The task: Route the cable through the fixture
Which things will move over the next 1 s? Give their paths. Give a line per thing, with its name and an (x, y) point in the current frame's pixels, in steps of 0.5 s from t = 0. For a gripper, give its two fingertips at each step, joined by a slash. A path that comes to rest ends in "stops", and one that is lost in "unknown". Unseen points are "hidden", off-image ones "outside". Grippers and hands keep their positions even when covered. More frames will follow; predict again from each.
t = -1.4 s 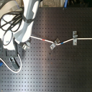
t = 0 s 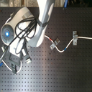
white cable with red and blue marks: (45, 36) (44, 38) (42, 38)
robot's right gripper: (26, 40)/(27, 40) (25, 39)/(25, 38) (23, 38)/(23, 37)

